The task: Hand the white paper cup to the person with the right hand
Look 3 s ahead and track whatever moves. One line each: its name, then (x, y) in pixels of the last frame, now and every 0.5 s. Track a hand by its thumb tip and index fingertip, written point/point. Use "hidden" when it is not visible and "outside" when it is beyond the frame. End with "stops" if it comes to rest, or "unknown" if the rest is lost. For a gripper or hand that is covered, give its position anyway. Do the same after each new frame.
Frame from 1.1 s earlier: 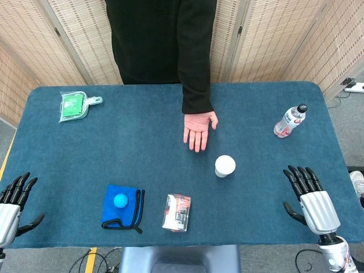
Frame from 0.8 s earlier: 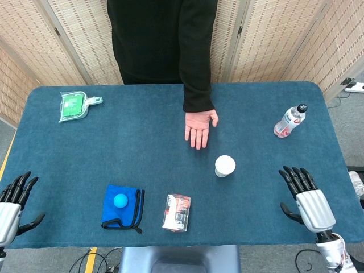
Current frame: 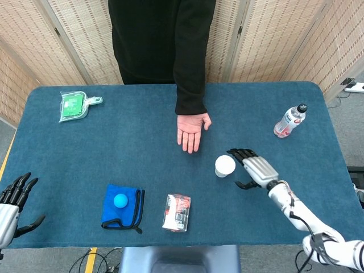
white paper cup: (225, 166) (225, 166) (226, 166) (211, 146) (197, 131) (197, 130) (196, 127)
left robot hand: (44, 216)/(38, 179) (43, 217)/(35, 180) (43, 218)/(35, 182) (41, 216)/(32, 180) (38, 214)/(28, 178) (40, 215)/(32, 179) (42, 216)/(35, 180)
right robot hand: (236, 182)/(227, 151) (227, 179)/(218, 151) (229, 172)/(220, 148) (214, 156)/(206, 127) (203, 146)/(195, 114) (228, 160)/(220, 127) (260, 174)/(254, 142)
person's hand: (206, 129)/(196, 151) (206, 129)/(195, 151) (208, 129)/(197, 150) (210, 130)/(200, 151) (211, 132)/(200, 150) (208, 135)/(200, 148) (208, 136)/(200, 147)

